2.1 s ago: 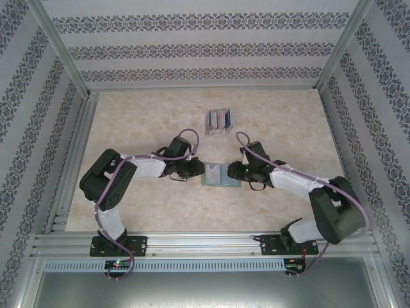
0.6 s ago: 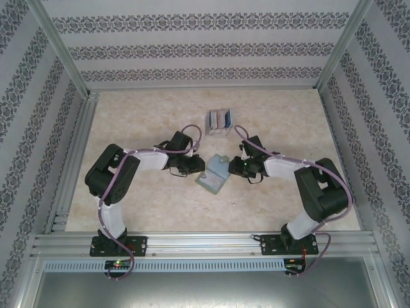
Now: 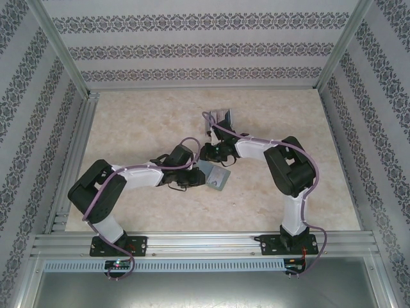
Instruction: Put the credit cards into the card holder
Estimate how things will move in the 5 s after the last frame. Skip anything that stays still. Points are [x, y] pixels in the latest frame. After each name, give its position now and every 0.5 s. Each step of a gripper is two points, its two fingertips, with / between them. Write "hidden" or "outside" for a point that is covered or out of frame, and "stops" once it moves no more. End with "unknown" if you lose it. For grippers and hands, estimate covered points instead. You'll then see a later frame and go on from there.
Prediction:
white credit card with black stripe: [228, 119] [228, 119] [228, 119] [229, 119] [229, 119] [229, 119] [230, 119] [230, 118] [230, 117] [230, 116] [233, 112]
robot's left gripper: [202, 182]/[205, 182] [204, 157]/[209, 157] [200, 137]/[206, 135] [203, 130]/[208, 127] [206, 130]/[210, 127] stops
robot's right gripper: [201, 157]/[206, 158] [218, 134]/[224, 135] [226, 113]/[232, 115] [230, 110]/[237, 112] [228, 115]/[235, 117] [224, 112]/[231, 114] [223, 114]/[229, 116] [223, 111]/[229, 113] [227, 112]/[229, 112] [228, 110]/[229, 110] [235, 107]/[236, 107]

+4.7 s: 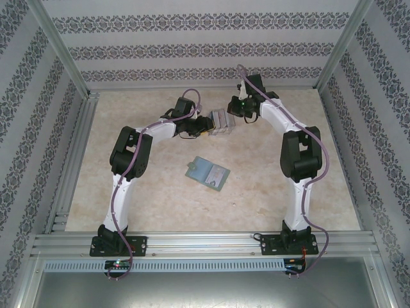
white credit card with black stripe: [231, 115] [234, 109] [230, 117] [218, 151] [211, 173] [213, 174] [214, 176] [213, 174] [212, 172] stops
robot's left gripper: [209, 130]/[214, 128] [208, 128]/[213, 125] [202, 128]/[208, 125] [193, 145]/[199, 143] [188, 157]/[194, 156] [186, 165]/[192, 163] [186, 166]/[191, 164] [186, 167]/[191, 166] [186, 168]/[191, 166] [189, 171]/[194, 170] [189, 172]/[194, 171]
robot's right gripper: [230, 110]/[230, 111] [239, 105]/[239, 106] [234, 114]/[234, 114] [221, 153]/[222, 153] [215, 168]/[215, 168] [218, 170]/[218, 170] [220, 174]/[220, 174] [221, 174]/[221, 174] [219, 168]/[219, 169] [217, 168]/[217, 168] [216, 171]/[216, 172]

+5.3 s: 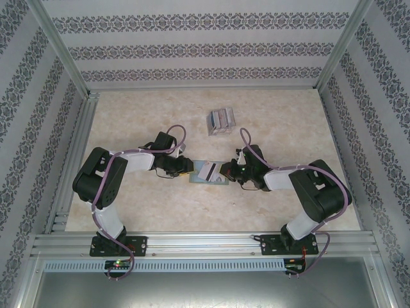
white credit card with black stripe: [209, 171] [208, 172] [208, 172] [207, 175] [205, 179] [206, 181] stops
robot's left gripper: [189, 172]/[194, 171] [190, 172]/[194, 171] [189, 172]/[194, 171] [190, 172]/[194, 171] [190, 172]/[194, 171] [190, 172]/[192, 171] [190, 173]/[192, 172] [190, 173]/[193, 172] [190, 171]/[194, 170] [188, 164]/[193, 163] [196, 166]/[200, 166]
robot's right gripper: [219, 171]/[219, 171] [209, 154]/[211, 155] [207, 160]/[209, 160] [204, 165]/[206, 165] [205, 167]/[207, 167] [201, 180]/[203, 180] [204, 183]/[206, 183] [205, 183]/[208, 183] [205, 179]/[211, 178] [210, 183]/[217, 183] [205, 179]/[212, 178]

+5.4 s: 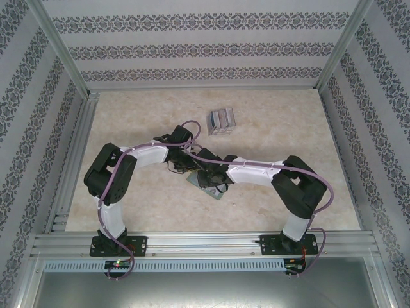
robot's right gripper: [203, 181]/[209, 180] [206, 185]/[212, 183] [207, 184]/[211, 181] [212, 178]/[216, 177] [222, 177]/[226, 178] [217, 173]/[221, 174] [213, 171]/[217, 171] [207, 169]/[212, 169] [210, 175]/[215, 175] [206, 185]/[210, 184] [202, 179]/[205, 178]

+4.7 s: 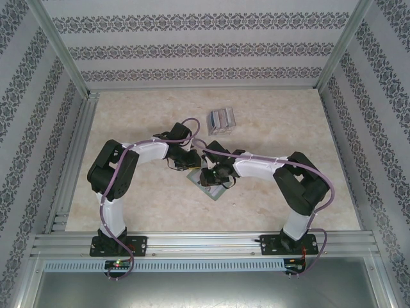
green card holder wallet: [209, 181] [206, 175] [204, 172] [202, 171] [200, 170] [197, 170] [192, 171] [191, 172] [191, 172] [189, 169] [183, 163]
white credit card with black stripe: [206, 178] [202, 172] [198, 169] [196, 169] [196, 169] hidden hidden hidden hidden hidden hidden
robot's left gripper: [196, 167]/[199, 167] [193, 163]/[196, 162] [185, 167]/[188, 166] [185, 168]/[187, 167] [185, 167]/[187, 167] [184, 167]/[186, 167] [184, 170]/[184, 170] [180, 179]/[180, 179] [174, 142]/[177, 140] [194, 142]/[196, 140] [183, 159]/[185, 157]
robot's right gripper: [204, 183]/[207, 182] [201, 174]/[205, 174] [219, 168]/[227, 170] [220, 172]/[228, 176] [210, 167]/[218, 171] [196, 159]/[204, 163] [189, 159]/[197, 163] [183, 163]/[192, 164] [190, 154]/[200, 155] [193, 186]/[198, 186] [193, 159]/[197, 159]

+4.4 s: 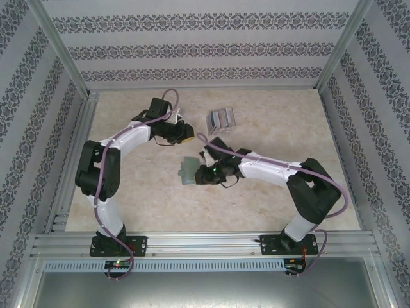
green card holder wallet: [190, 171] [184, 165] [178, 160] stops
robot's left gripper: [192, 138]/[195, 136] [185, 158]/[188, 157] [181, 162]/[183, 161] [174, 146]/[177, 145] [175, 152]/[178, 150] [174, 153]/[177, 152] [174, 152]/[177, 151] [178, 154]/[180, 153] [178, 155]/[180, 154] [169, 151]/[173, 149] [164, 154]/[168, 152]
robot's right gripper: [197, 181]/[202, 181] [193, 168]/[197, 168] [189, 144]/[193, 145] [190, 160]/[196, 159] [182, 164]/[189, 161] [180, 166]/[187, 162] [182, 163]/[183, 162] [189, 160]/[190, 160] [184, 161]/[188, 158] [195, 154]/[202, 152] [199, 162]/[205, 161]

